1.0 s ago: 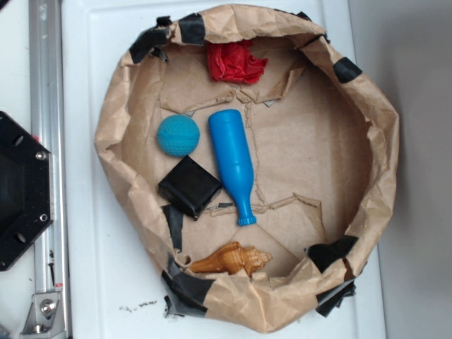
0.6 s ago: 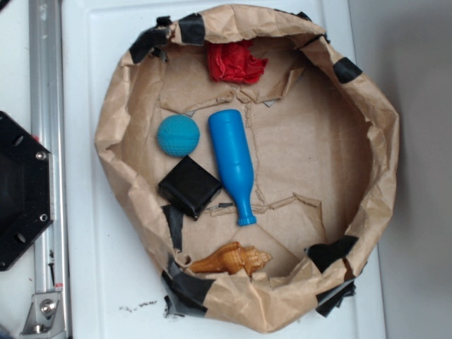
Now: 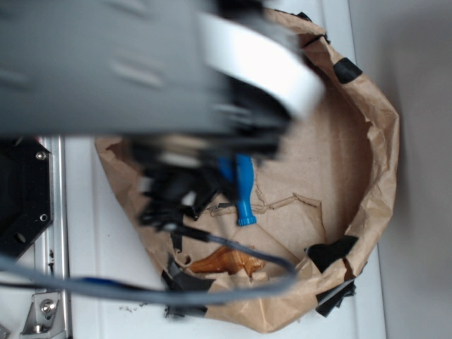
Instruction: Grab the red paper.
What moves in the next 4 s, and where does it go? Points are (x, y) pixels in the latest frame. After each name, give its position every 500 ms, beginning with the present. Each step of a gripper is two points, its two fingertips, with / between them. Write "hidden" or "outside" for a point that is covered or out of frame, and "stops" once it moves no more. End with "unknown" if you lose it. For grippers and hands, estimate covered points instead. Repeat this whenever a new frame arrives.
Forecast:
crumpled red paper: hidden (235, 61) (235, 61) (235, 61) hidden hidden hidden hidden (249, 109)
teal ball: hidden hidden hidden hidden hidden hidden (169, 103) (171, 113) hidden
black robot gripper: (208, 57)/(173, 131) (261, 89)/(226, 160) (265, 92)/(230, 159) (256, 79)/(223, 140) (254, 57)/(222, 113) (247, 48)/(218, 98) (233, 57)/(221, 78) (239, 51)/(228, 73) (256, 95)/(244, 124)

